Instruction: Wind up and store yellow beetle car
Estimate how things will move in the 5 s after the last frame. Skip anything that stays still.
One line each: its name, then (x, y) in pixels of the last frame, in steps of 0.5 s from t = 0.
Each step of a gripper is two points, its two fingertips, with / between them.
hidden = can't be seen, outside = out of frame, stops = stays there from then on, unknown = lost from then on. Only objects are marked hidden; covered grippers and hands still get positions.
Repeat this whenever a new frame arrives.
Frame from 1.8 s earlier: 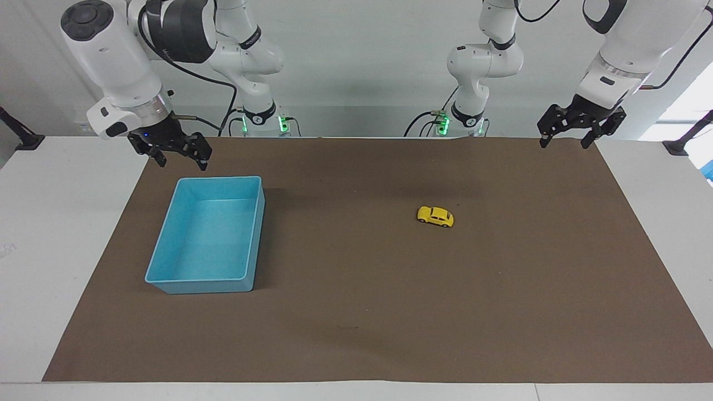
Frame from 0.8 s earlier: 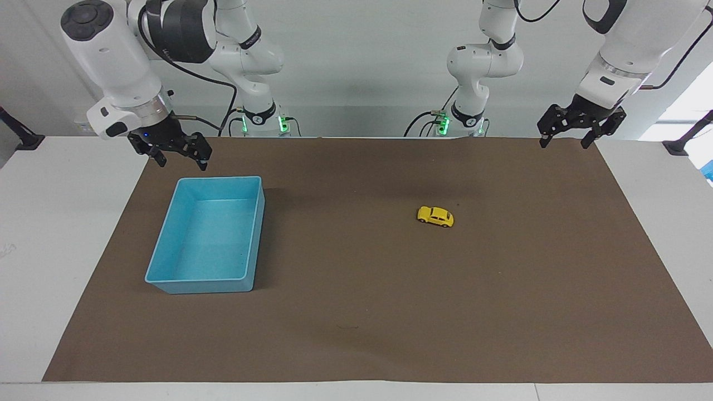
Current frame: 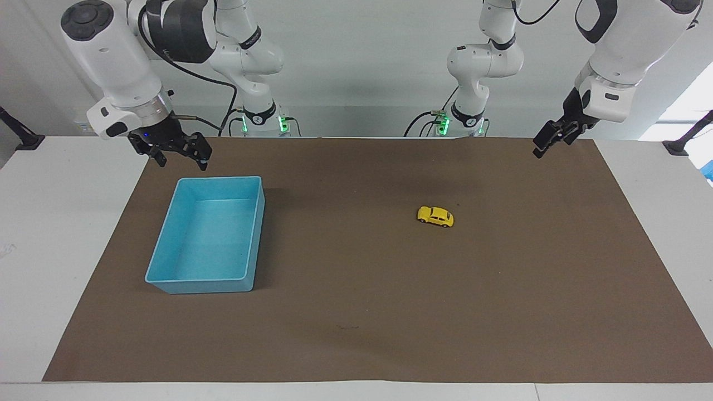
yellow beetle toy car: (436, 216) (436, 216) (436, 216) (436, 216) (436, 216) (436, 216) (436, 217) (437, 221) (436, 223) (441, 224) (453, 225)
robot's left gripper: (540, 154)/(568, 142) (531, 169)/(542, 145) (523, 188)/(522, 161) (474, 211)/(475, 185) (452, 228)/(453, 203) (440, 228)/(441, 204) (436, 224)/(437, 210) (439, 227)/(436, 215) (437, 230)/(434, 218) (437, 230)/(434, 219) (462, 232)/(458, 221)

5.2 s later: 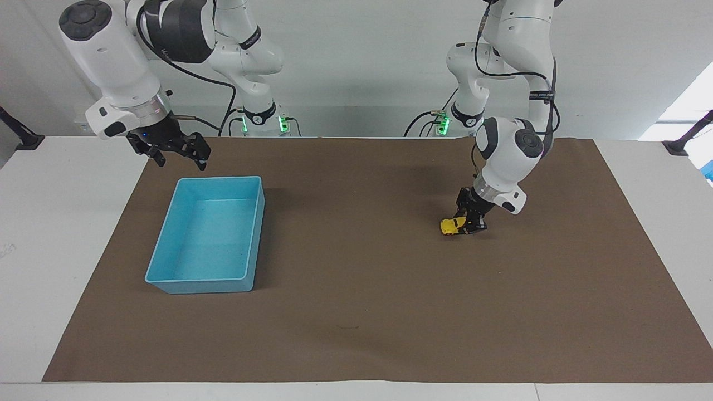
yellow beetle toy car: (459, 225) (463, 226) (404, 232) (330, 236) (280, 241) stops
robot's left gripper: (467, 232)/(462, 221) (472, 236)/(465, 218) (485, 237)/(474, 210) (494, 240)/(483, 212) (507, 231)/(508, 206) (515, 217)/(531, 199) (527, 200)/(554, 189) (537, 179)/(572, 177) (544, 156)/(582, 155) (542, 154)/(580, 154) (546, 147)/(583, 146)
robot's right gripper: (164, 164)/(202, 167) (164, 164)/(202, 167) (164, 164)/(202, 167) (164, 164)/(202, 167) (164, 164)/(202, 167) (164, 162)/(202, 166) (175, 159)/(210, 166) (206, 152)/(232, 167) (231, 160)/(247, 182) (261, 174)/(268, 199) (283, 191)/(288, 216)

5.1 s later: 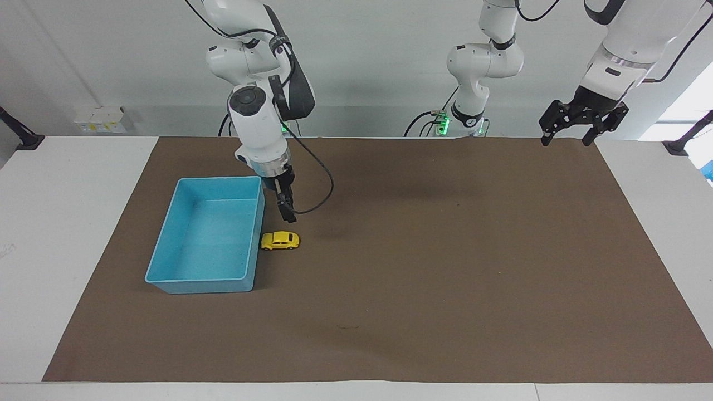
yellow beetle toy car: (280, 241) (280, 241) (280, 241) (280, 241) (284, 239) (290, 233) (291, 225) (275, 208) (249, 207) (196, 206) (177, 204)
robot's right gripper: (287, 194)/(291, 219) (286, 209)/(289, 234) (285, 225)/(289, 249) (282, 227)/(286, 250) (285, 233)/(287, 246) (295, 227)/(298, 241) (291, 210)/(298, 222) (273, 198)/(283, 209) (233, 199)/(247, 206) (194, 195)/(210, 200) (175, 194)/(192, 197)

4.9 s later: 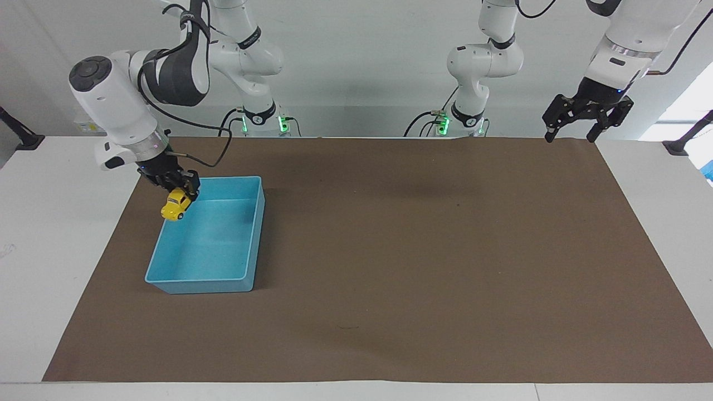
yellow beetle toy car: (177, 204) (178, 203) (194, 213) (207, 221) (217, 232) stops
robot's right gripper: (174, 194)/(191, 197) (179, 195)/(196, 198) (190, 205)/(208, 207) (202, 215)/(219, 216) (213, 228)/(229, 227) (207, 231)/(234, 229) (198, 221)/(230, 219) (185, 208)/(220, 206) (170, 192)/(208, 191) (162, 169)/(202, 169) (162, 162)/(202, 163)

